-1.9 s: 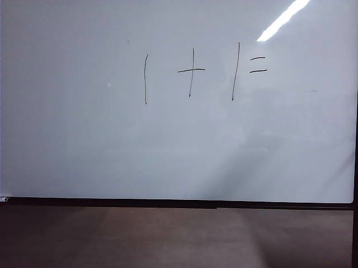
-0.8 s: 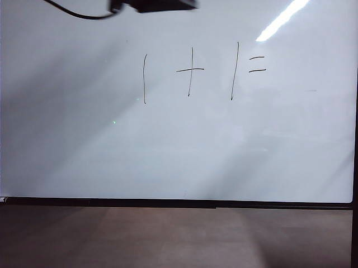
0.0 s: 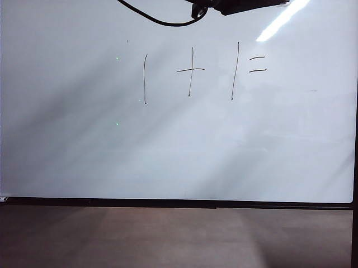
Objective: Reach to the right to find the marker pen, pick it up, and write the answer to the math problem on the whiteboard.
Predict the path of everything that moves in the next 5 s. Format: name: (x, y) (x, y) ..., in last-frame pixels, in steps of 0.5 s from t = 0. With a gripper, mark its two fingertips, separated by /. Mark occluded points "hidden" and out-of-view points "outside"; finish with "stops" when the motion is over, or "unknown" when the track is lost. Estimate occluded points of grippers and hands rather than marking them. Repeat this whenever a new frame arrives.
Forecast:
robot's left gripper: outside (297, 2)/(297, 2) (297, 3)/(297, 3) (297, 5)/(297, 5) (296, 9)/(296, 9) stops

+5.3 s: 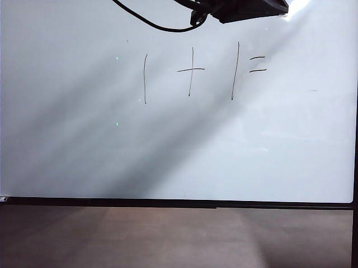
marker pen: hidden hidden hidden (319, 12) (308, 26) (301, 30) (295, 32) (291, 32) (291, 33) (291, 36) (305, 36)
robot's left gripper: (296, 9)/(296, 9) (278, 26)/(278, 26) (203, 52)/(203, 52) (203, 16)/(203, 16) (220, 8)/(220, 8) (224, 8)/(224, 8) stops
robot's right gripper: outside outside outside outside (312, 20)/(317, 22) (308, 24)/(313, 26) (298, 21)/(302, 22) (298, 25)/(302, 26) (297, 27)/(302, 28) (297, 35)/(301, 36) (311, 32)/(315, 33)

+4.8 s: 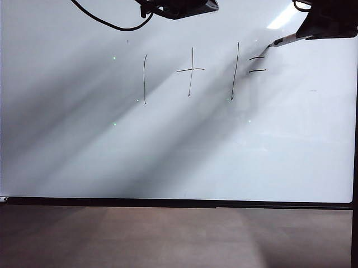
marker pen: (291, 39) (321, 33) (326, 36) (328, 48) (326, 63) (304, 58) (298, 59) (300, 59) (313, 60) (326, 59) (306, 57)
robot's right gripper: (299, 34)/(304, 35) (331, 27)/(336, 28) (334, 30)/(339, 31) (337, 57)/(341, 58) (330, 59)/(335, 60) (307, 56)/(311, 57) (306, 57)/(310, 58) (308, 57)/(312, 59) (323, 58)/(327, 60) (344, 58)/(349, 59) (313, 55)/(317, 57)

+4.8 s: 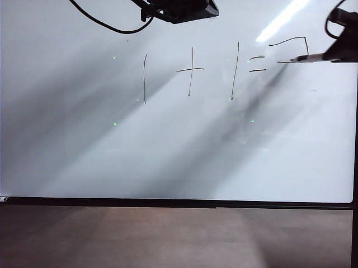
marker pen: (314, 58) (294, 57) (293, 61) (291, 67) (289, 75) (291, 85) (294, 94) (300, 98) (329, 98) (348, 76) hidden
robot's right gripper: (325, 55)/(329, 57) (302, 54)/(306, 56) (301, 61)/(305, 62) (302, 63)/(306, 64) (297, 82)/(301, 83) (298, 89)/(302, 91) (301, 99)/(306, 100) (305, 101)/(309, 102) (341, 104)/(345, 105) (352, 83)/(357, 85) outside

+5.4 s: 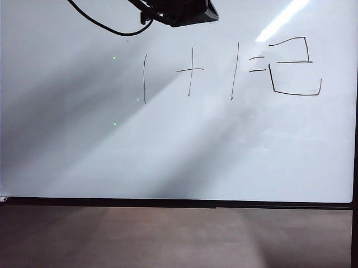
robot's left gripper: (225, 19)/(225, 19) (225, 19)/(225, 19) outside outside outside outside outside outside outside outside outside

